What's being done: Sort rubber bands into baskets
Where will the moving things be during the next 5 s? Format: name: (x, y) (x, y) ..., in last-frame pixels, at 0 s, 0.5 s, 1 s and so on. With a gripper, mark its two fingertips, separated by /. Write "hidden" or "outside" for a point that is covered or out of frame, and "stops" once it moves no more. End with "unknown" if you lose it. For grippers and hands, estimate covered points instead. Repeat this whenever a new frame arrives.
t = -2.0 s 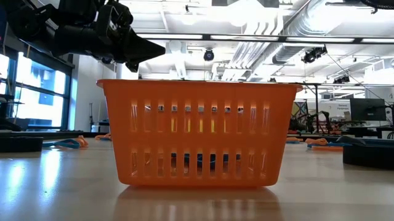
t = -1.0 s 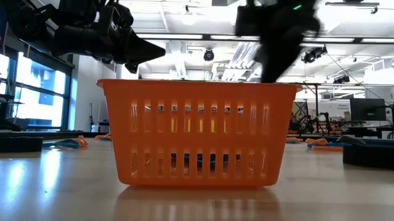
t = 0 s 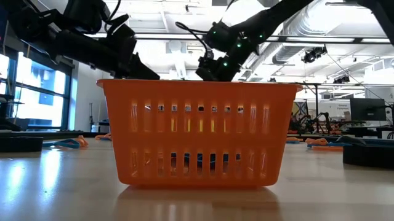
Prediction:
robot's left gripper: (160, 78)/(160, 78) (159, 80)/(159, 80) (159, 80)/(159, 80) (159, 80)/(159, 80) (159, 79)/(159, 79) (160, 78)/(160, 78) (142, 99)/(142, 99) (113, 111)/(113, 111) (108, 131)/(110, 132) (108, 137)/(109, 139) (105, 133)/(105, 134)
robot's right gripper: (202, 104)/(202, 104) (206, 112)/(206, 112) (205, 112)/(206, 113) (206, 120)/(207, 120) (209, 106)/(209, 106) (221, 95)/(221, 95) (252, 77)/(252, 77) stops

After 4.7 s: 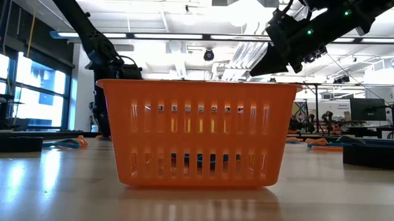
orange rubber band: (107, 137) hidden hidden hidden (187, 58) hidden hidden hidden hidden hidden hidden
robot's left gripper: (106, 138)/(106, 138) (109, 125)/(109, 125) (124, 98)/(124, 98) (151, 69)/(151, 69) (186, 52)/(186, 52) (198, 95)/(198, 95) (195, 128)/(195, 128) (195, 127)/(194, 128) (184, 70)/(179, 67) (85, 58)/(67, 47) outside

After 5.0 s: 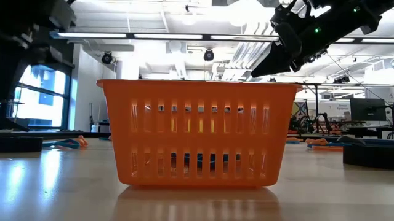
blue rubber band: hidden hidden hidden hidden hidden (55, 74) (147, 42) (185, 67) (188, 107) (188, 133) (188, 162)
robot's left gripper: outside outside outside outside outside (61, 60)/(61, 60) (159, 24)/(159, 24) (200, 56)/(200, 56) (185, 107)/(185, 107) (190, 108)/(185, 105) (203, 95)/(197, 92)
robot's right gripper: (252, 75)/(252, 75) (252, 75)/(252, 75) (252, 75)/(252, 75) (252, 75)/(252, 75) (252, 75)/(252, 75) (252, 75)/(252, 75) (252, 75)/(252, 75) (254, 82)/(254, 82) (255, 83)/(255, 83) stops

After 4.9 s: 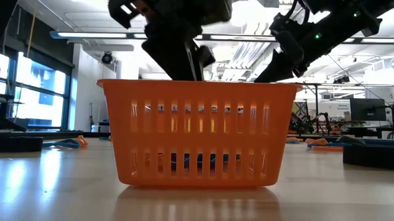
orange rubber band: (316, 142) (316, 142) (316, 142) (316, 142) (316, 142) (316, 142) (316, 142) (317, 142) (318, 142) (274, 108) (239, 80)
robot's left gripper: (200, 98)/(193, 95) (213, 81)/(210, 79) (195, 44)/(194, 42) (176, 41)/(176, 38) (171, 50)/(171, 48) (151, 52)/(150, 49) (126, 53)/(125, 51) (124, 58)/(123, 56) stops
robot's right gripper: (255, 84)/(255, 84) (257, 86)/(257, 86) (265, 96)/(265, 96) (298, 123)/(301, 122) (298, 124)/(303, 123) (303, 128)/(308, 127) (307, 133)/(313, 132) (306, 139)/(312, 139) (308, 143)/(309, 143) (280, 111)/(280, 111) (221, 75)/(221, 75)

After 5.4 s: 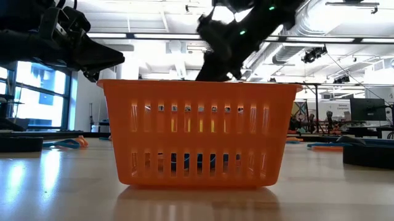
robot's left gripper: (124, 58)/(123, 56) (124, 58)/(123, 56) (124, 58)/(122, 55) (125, 67)/(125, 65) (130, 81)/(130, 80) (128, 105)/(129, 105) (124, 120)/(128, 126) (119, 129)/(124, 134) (121, 132)/(121, 132) (129, 111)/(129, 111) (145, 93)/(145, 93)
robot's right gripper: (193, 92)/(193, 92) (196, 126)/(196, 126) (191, 123)/(194, 123) (175, 88)/(175, 89) (220, 76)/(220, 76) (245, 62)/(245, 62) stops

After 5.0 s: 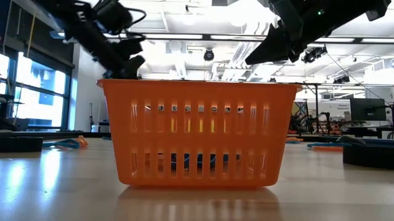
robot's left gripper: (145, 93)/(145, 93) (189, 84)/(189, 84) (204, 103)/(204, 103) (204, 112)/(205, 112) (199, 113)/(202, 114) (200, 110)/(200, 110) (179, 92)/(180, 92) (169, 84)/(169, 84) (166, 87)/(166, 87) (162, 90)/(162, 90) (162, 90)/(162, 90)
robot's right gripper: (247, 62)/(247, 62) (246, 62)/(246, 62) (246, 62)/(246, 62) (246, 62)/(246, 62) (246, 62)/(246, 62) (247, 64)/(247, 64) (248, 65)/(248, 65) (250, 68)/(250, 68) (296, 89)/(296, 91) (365, 114)/(372, 115) (386, 150)/outside

